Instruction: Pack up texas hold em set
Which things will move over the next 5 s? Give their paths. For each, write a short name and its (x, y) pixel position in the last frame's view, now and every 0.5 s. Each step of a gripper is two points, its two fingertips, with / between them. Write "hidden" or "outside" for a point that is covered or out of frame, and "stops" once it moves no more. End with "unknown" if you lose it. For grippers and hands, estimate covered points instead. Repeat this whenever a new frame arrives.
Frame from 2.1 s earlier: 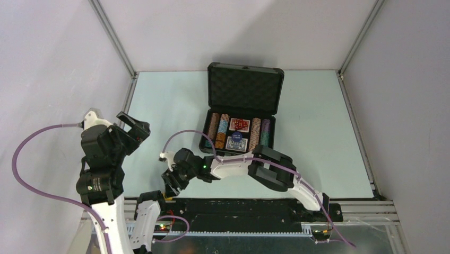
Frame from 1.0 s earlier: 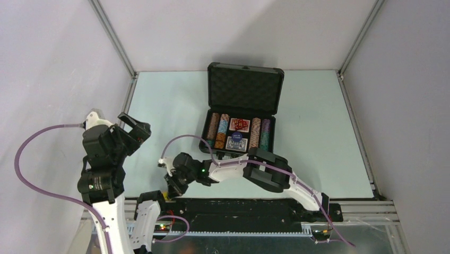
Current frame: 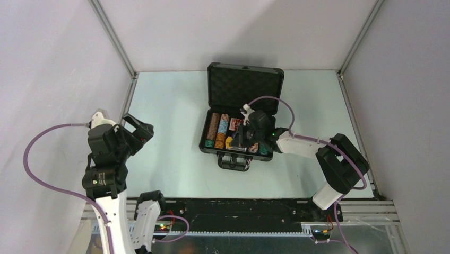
black poker case: (240, 114) (240, 114) (240, 114) (240, 114) (240, 114) (240, 114) (240, 114) (240, 119) (238, 134) stops
robot's left gripper: (135, 140)/(151, 125) (135, 140)/(152, 125) (136, 141)/(152, 126) (136, 141)/(152, 126) (139, 142)/(155, 127) (141, 142)/(156, 127) (143, 144)/(158, 130) (143, 143)/(159, 129) (145, 143)/(160, 129) (174, 134)/(191, 128) (208, 127)/(222, 128)
robot's right gripper: (231, 144)/(231, 144) (236, 140)/(236, 140) (236, 137)/(238, 138) (239, 137)/(244, 138) (253, 108)/(261, 109) (252, 41)/(260, 44) (257, 60)/(263, 64) (254, 73)/(260, 76) (254, 107)/(262, 109) (247, 130)/(253, 130) (264, 141)/(265, 141)

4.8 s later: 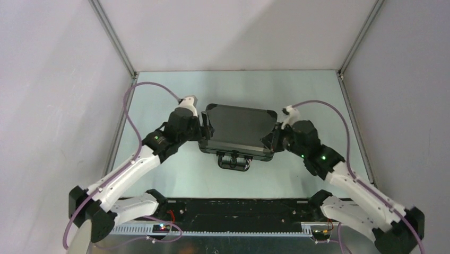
black poker case: (238, 134) (238, 134) (238, 134) (238, 134) (238, 134) (237, 137) (236, 141) (238, 151) stops
robot's left gripper: (198, 130)/(214, 129) (217, 126)/(230, 128) (187, 116)/(205, 116) (183, 124)/(201, 125) (184, 125)/(201, 126) (184, 126)/(202, 127) (185, 129)/(203, 129) (191, 130)/(208, 130) (205, 137)/(220, 140) (221, 145)/(225, 146) (232, 154)/(232, 154)
robot's right gripper: (260, 139)/(261, 139) (255, 163)/(256, 163) (223, 160)/(234, 158) (225, 160)/(237, 161) (231, 159)/(240, 160) (235, 166)/(239, 166) (235, 172)/(240, 172) (239, 184)/(243, 184) (239, 184)/(251, 185) (255, 188)/(257, 187) (258, 197)/(258, 197)

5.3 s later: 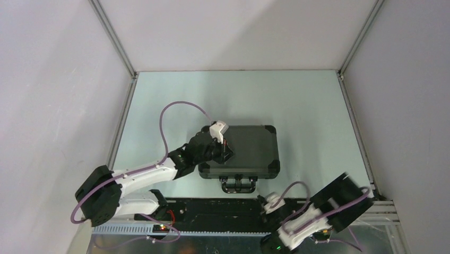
black poker case: (238, 154) (238, 154) (237, 151) (235, 149) (234, 147) (227, 141) (226, 138) stops
robot's left gripper: (235, 153)/(235, 153) (235, 155)/(235, 155) (235, 155)/(235, 155) (236, 155)/(236, 155) (235, 153)/(235, 153) (230, 146)/(230, 146) (224, 140)/(224, 140) stops
robot's right gripper: (258, 195)/(258, 195) (258, 191)/(258, 191) (256, 180)/(256, 180) (265, 186)/(265, 186) (253, 172)/(253, 172) (248, 164)/(248, 164) (255, 154)/(255, 154) (249, 152)/(249, 152) (242, 172)/(242, 172) (231, 173)/(231, 173) (235, 169)/(235, 169)

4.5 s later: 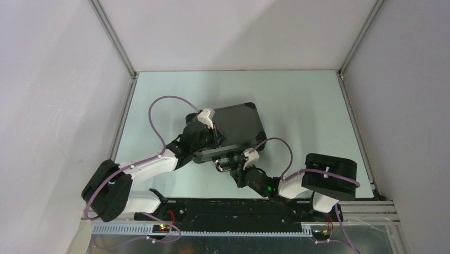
robot's right gripper: (231, 172)/(231, 172) (235, 169)/(235, 169) (233, 165)/(233, 165) (236, 156)/(236, 156) (236, 155)/(236, 155) (237, 159)/(237, 159) (234, 160)/(234, 160) (227, 162)/(227, 162) (231, 158)/(231, 158) stops

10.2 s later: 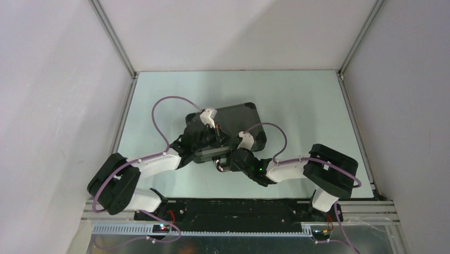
robot's left gripper: (230, 137)/(230, 137) (230, 137)/(230, 137) (223, 137)/(223, 137) (214, 96)/(214, 96) (216, 96)/(216, 96) (219, 107)/(219, 107) stops
robot's right gripper: (228, 159)/(228, 159) (229, 159)/(229, 159) (229, 160)/(229, 160) (229, 159)/(229, 159) (229, 159)/(229, 159) (236, 158)/(236, 158) (239, 158)/(239, 158) (234, 159)/(234, 159) (231, 162)/(231, 162) stops

